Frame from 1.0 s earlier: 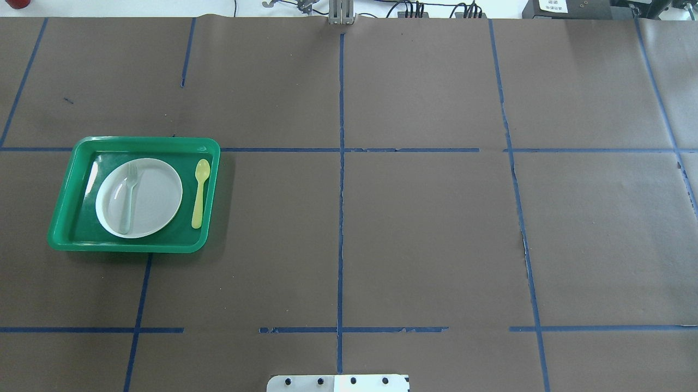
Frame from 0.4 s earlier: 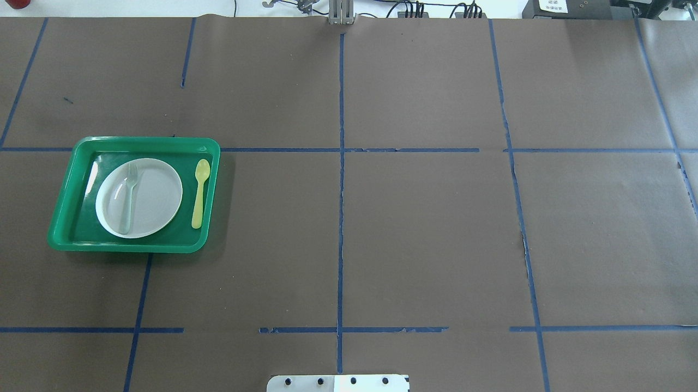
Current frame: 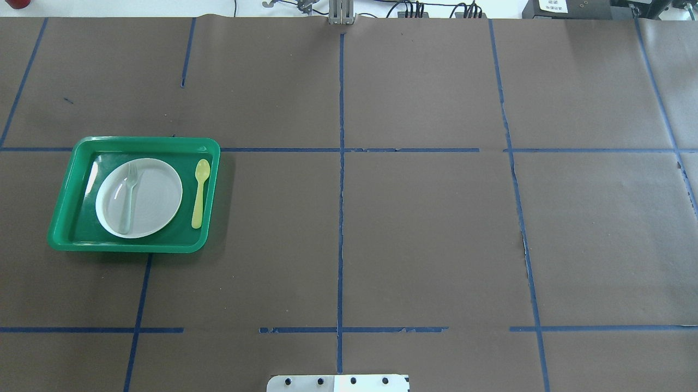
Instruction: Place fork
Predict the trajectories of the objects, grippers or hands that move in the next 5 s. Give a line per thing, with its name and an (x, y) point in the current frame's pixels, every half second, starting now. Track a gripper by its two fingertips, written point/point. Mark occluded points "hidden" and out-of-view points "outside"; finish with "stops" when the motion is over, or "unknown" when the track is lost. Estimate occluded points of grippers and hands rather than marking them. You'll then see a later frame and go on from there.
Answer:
pale green plastic fork: (129, 198) (129, 198) (129, 198) (129, 198) (129, 198) (128, 198) (125, 196) (107, 193) (95, 192) (85, 193) (86, 193)
black robot gripper: outside (25, 161)/(0, 159) (62, 171)/(35, 168) (103, 181)/(75, 179) (142, 192)/(113, 190) (133, 193)/(125, 192) (129, 192)/(123, 191) (112, 186)/(105, 185) (100, 185)/(94, 184) (90, 188)/(82, 187) outside

